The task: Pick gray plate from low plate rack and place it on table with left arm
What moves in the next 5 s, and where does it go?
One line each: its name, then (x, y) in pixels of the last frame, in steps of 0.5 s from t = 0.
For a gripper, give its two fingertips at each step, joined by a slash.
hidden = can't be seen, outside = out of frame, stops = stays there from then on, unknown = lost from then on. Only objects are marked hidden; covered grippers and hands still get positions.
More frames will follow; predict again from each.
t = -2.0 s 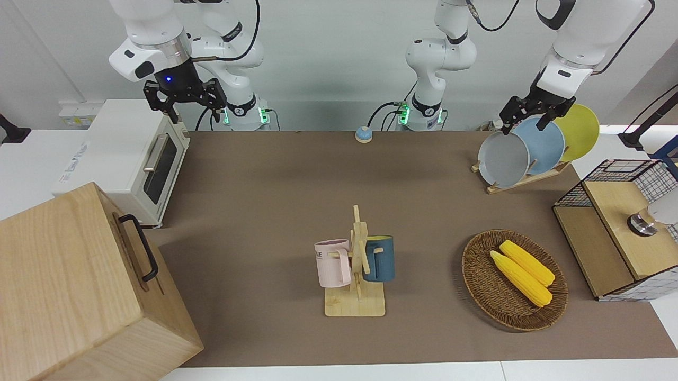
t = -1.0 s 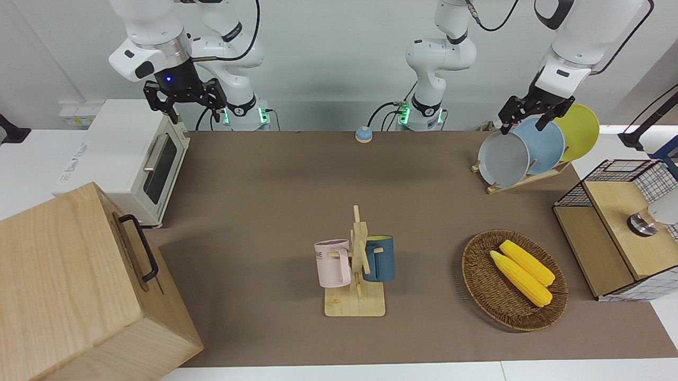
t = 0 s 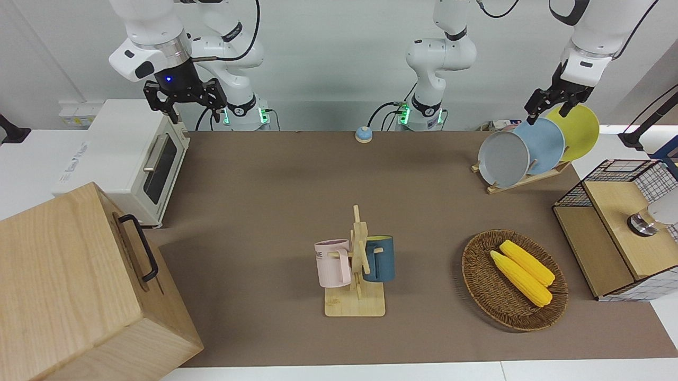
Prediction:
gray plate: (503, 160) (503, 160) (503, 160) (503, 159) (505, 157) (511, 152) (517, 146) (523, 135) (523, 126) (503, 129) (482, 140)
robot's left gripper: (531, 122)/(561, 115) (518, 132)/(546, 125) (507, 141)/(532, 134) (502, 151)/(522, 146) (509, 150)/(514, 149) (514, 148)/(517, 147) (522, 139)/(525, 138) (530, 125)/(533, 125) (532, 113)/(535, 112) (511, 119)/(514, 119) (491, 131)/(493, 131)

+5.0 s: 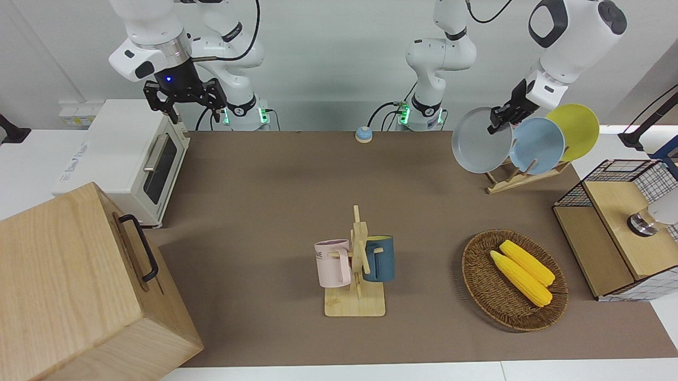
gray plate: (482, 140) (465, 150) (457, 158) (449, 163) (443, 169) (441, 173) (440, 175) (447, 173) (447, 174) (451, 176) (453, 183)
robot's left gripper: (491, 131)/(493, 131) (473, 141)/(476, 140) (466, 150)/(468, 150) (456, 156)/(459, 156) (451, 163)/(453, 162) (449, 166)/(451, 166) (446, 168)/(454, 166) (441, 168)/(462, 164) (444, 168)/(466, 164) (452, 168)/(476, 164) (469, 169)/(495, 163)

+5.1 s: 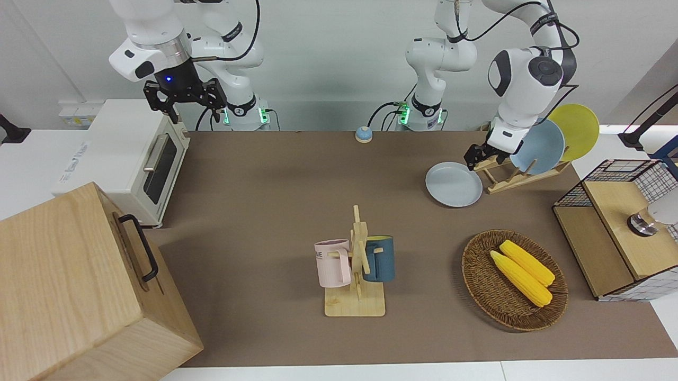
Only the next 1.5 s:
robot's left gripper: (472, 168)/(498, 162) (498, 146)/(528, 139) (503, 129)/(534, 122) (494, 126)/(526, 123)

